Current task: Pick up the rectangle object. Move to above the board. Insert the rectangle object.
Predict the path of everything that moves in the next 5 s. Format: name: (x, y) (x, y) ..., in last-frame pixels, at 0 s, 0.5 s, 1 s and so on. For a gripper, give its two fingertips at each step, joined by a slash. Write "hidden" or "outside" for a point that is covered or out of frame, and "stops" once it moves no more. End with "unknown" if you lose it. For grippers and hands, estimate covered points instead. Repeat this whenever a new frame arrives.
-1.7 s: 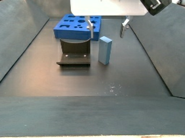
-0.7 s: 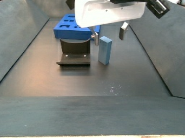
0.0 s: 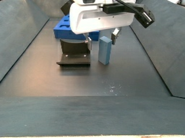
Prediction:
light blue rectangular block: (105, 50) (105, 50) (105, 50) (105, 50) (106, 50) (107, 49) (105, 47) (99, 40) (94, 28) (93, 17) (96, 8)
robot gripper: (90, 50)/(113, 44) (92, 53)/(113, 47) (94, 57)/(114, 49) (98, 60)/(113, 52) (103, 55)/(109, 50) (104, 54)/(110, 49) (102, 52)/(108, 48) (95, 45)/(103, 42) (89, 33)/(98, 31) (89, 19)/(98, 18) (91, 8)/(101, 7)

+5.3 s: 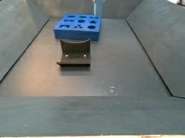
light blue rectangular block: (99, 5) (103, 2) (103, 1) (101, 2) (98, 2) hidden hidden hidden hidden (87, 3) (87, 6)
robot gripper: (94, 3)/(103, 3) outside outside outside outside outside outside outside outside (88, 1)/(86, 0) (88, 9)/(87, 7)

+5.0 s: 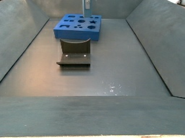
light blue rectangular block: (87, 6) (84, 4) (83, 3) (84, 2) (82, 2) (79, 2) (75, 3) (72, 3) (71, 5) (70, 6) (70, 6)
robot gripper: (88, 9)/(87, 7) (84, 6)/(84, 4) (83, 3)/(84, 2) (83, 3)/(84, 1) (81, 1)/(83, 0) (78, 2)/(80, 1) (74, 4)/(76, 2) (71, 5)/(73, 3) (70, 8)/(72, 6) (69, 9)/(72, 7) (68, 9)/(71, 7)

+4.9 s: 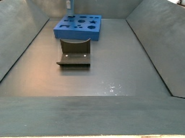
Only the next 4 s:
light blue rectangular block: (70, 6) (70, 7) (70, 8) (71, 10) (72, 12) (72, 13) stops
robot gripper: (69, 9)/(71, 7) (68, 10)/(71, 8) (69, 11)/(71, 9) (70, 13)/(73, 11) (70, 14)/(73, 13) (71, 16)/(74, 15) stops

